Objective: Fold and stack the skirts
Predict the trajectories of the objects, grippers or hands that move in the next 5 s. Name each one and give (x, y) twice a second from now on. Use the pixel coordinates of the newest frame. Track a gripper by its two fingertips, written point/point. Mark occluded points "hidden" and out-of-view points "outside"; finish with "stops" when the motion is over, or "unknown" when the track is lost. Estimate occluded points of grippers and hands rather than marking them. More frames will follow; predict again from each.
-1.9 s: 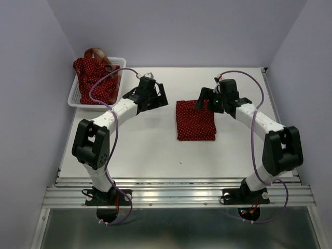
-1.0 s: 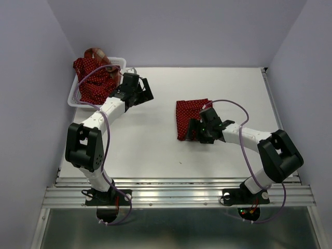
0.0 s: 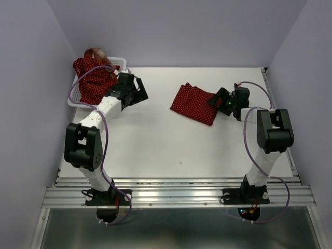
small folded red polka-dot skirt: (195, 104) (196, 101) (196, 101) (196, 101) (206, 97) (224, 88) (232, 84) (236, 82) stops
robot's left gripper: (131, 103)/(145, 97) (130, 102)/(145, 97) (129, 98)/(145, 92) (129, 98)/(145, 92) (127, 98)/(142, 92) (121, 98)/(137, 92) (118, 94)/(134, 87) (119, 94)/(135, 87) (118, 90)/(134, 83) (105, 86)/(121, 77) (90, 97)/(102, 87)
robot's right gripper: (207, 101)/(217, 108) (209, 91)/(220, 96) (209, 103)/(222, 108) (213, 106)/(215, 108) (222, 99)/(223, 100) (239, 83)/(240, 83) (251, 79)/(252, 79) (252, 80)/(254, 80) (249, 75)/(265, 77) (241, 71)/(256, 76) (235, 83)/(250, 88)

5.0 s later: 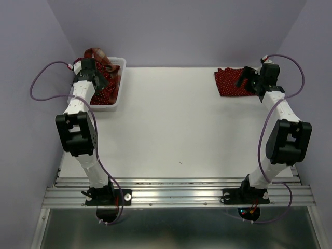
large red polka-dot skirt: (95, 81) (108, 75) (136, 59) (181, 119) (181, 120) (182, 121) (183, 121) (177, 86) (172, 55) (182, 117) (183, 120)
robot's left gripper: (90, 98)/(102, 88) (97, 83)/(97, 83) (146, 35)/(146, 35) (153, 80)/(166, 76) (139, 116)/(153, 110) (135, 146)/(149, 139) (148, 139)/(149, 139) (154, 108)/(154, 108) (131, 38)/(131, 38) (167, 152)/(181, 153) (150, 114)/(166, 111)
robot's right gripper: (235, 83)/(250, 88) (236, 84)/(252, 89) (237, 79)/(252, 84) (235, 79)/(250, 85) (217, 97)/(232, 102) (219, 134)/(234, 141) (215, 137)/(225, 142) (217, 105)/(217, 105) (227, 28)/(227, 28) (219, 110)/(234, 115) (205, 119)/(220, 123)

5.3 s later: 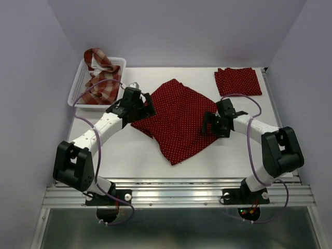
large red polka-dot skirt: (183, 120) (184, 112) (184, 112) (184, 112) (184, 112) (185, 112) (185, 111) (182, 105) (177, 91) (174, 83) (177, 79)
robot's left gripper: (140, 117)/(155, 112) (132, 132)/(146, 126) (129, 140)/(143, 134) (134, 130)/(144, 124) (142, 127)/(142, 127) (143, 124)/(143, 124) (143, 124)/(143, 124) (139, 108)/(139, 108) (132, 68)/(132, 68) (125, 39)/(125, 39) (140, 31)/(140, 31)
robot's right gripper: (201, 133)/(216, 137) (208, 116)/(223, 119) (201, 129)/(217, 130) (195, 143)/(211, 141) (192, 148)/(209, 144) (191, 155)/(208, 150) (198, 151)/(202, 151) (212, 130)/(212, 130) (225, 80)/(225, 80) (230, 53)/(230, 53) (229, 35)/(229, 35)

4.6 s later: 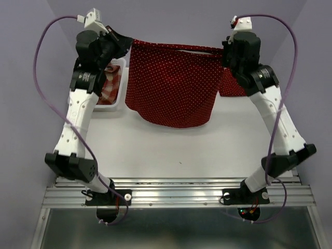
large red polka-dot skirt: (174, 82) (178, 79) (181, 83) (184, 111) (184, 111) (184, 112) (185, 119) stops
robot's left gripper: (130, 38)/(130, 38) (138, 29)/(138, 29) (143, 108)/(143, 108) (130, 114)/(144, 107) (154, 120)/(167, 116) (156, 131)/(169, 127) (146, 146)/(160, 141) (139, 108)/(153, 103) (137, 109)/(147, 106) (143, 106)/(143, 106) (138, 110)/(138, 110)
robot's right gripper: (229, 52)/(229, 52) (232, 29)/(232, 29) (219, 108)/(219, 108) (213, 114)/(231, 113) (203, 118)/(218, 120) (203, 131)/(218, 134) (205, 138)/(220, 142) (207, 97)/(223, 101) (214, 95)/(227, 97) (222, 99)/(226, 99) (227, 101)/(228, 101)

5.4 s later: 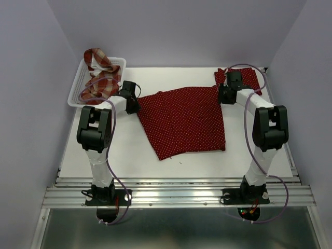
large red polka-dot skirt: (184, 121) (184, 121) (184, 121) (183, 122) (184, 123) (188, 122) (191, 124) (193, 126) stops
robot's left gripper: (137, 111)/(137, 111) (139, 109)/(139, 109) (138, 109)/(138, 109) (137, 109)/(137, 109) (137, 98)/(137, 98) (171, 74)/(171, 74) (195, 84)/(195, 84) (203, 93)/(203, 93) (208, 99)/(208, 99) (210, 104)/(211, 104) (206, 93)/(221, 95)
robot's right gripper: (217, 102)/(223, 103) (158, 134)/(171, 123) (153, 160)/(161, 148) (156, 156)/(156, 156) (155, 149)/(155, 149) (182, 134)/(182, 134) (192, 141)/(192, 141) (196, 146)/(196, 146) (204, 151)/(204, 151) (204, 154)/(212, 155) (200, 136)/(218, 139)

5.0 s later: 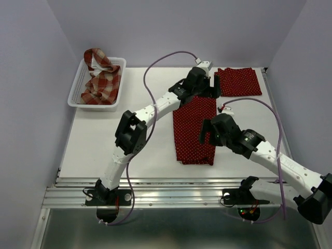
large red polka-dot skirt: (195, 128) (195, 128) (196, 129) (195, 128) (195, 128) (194, 128) (190, 124) (180, 115) (176, 112) stops
robot's left gripper: (205, 90)/(220, 92) (159, 89)/(175, 87) (158, 98)/(174, 95) (155, 97)/(171, 95) (151, 103)/(166, 101) (151, 103)/(167, 101) (145, 105)/(161, 102) (130, 101)/(146, 96) (132, 125)/(147, 118) (137, 135)/(150, 127) (140, 137)/(152, 128)
robot's right gripper: (199, 136)/(217, 138) (189, 151)/(205, 152) (192, 157)/(208, 158) (188, 146)/(204, 146) (201, 140)/(217, 144) (198, 152)/(212, 156) (179, 144)/(192, 146) (154, 137)/(166, 136) (176, 148)/(191, 144) (189, 86)/(203, 87) (194, 89)/(208, 90)

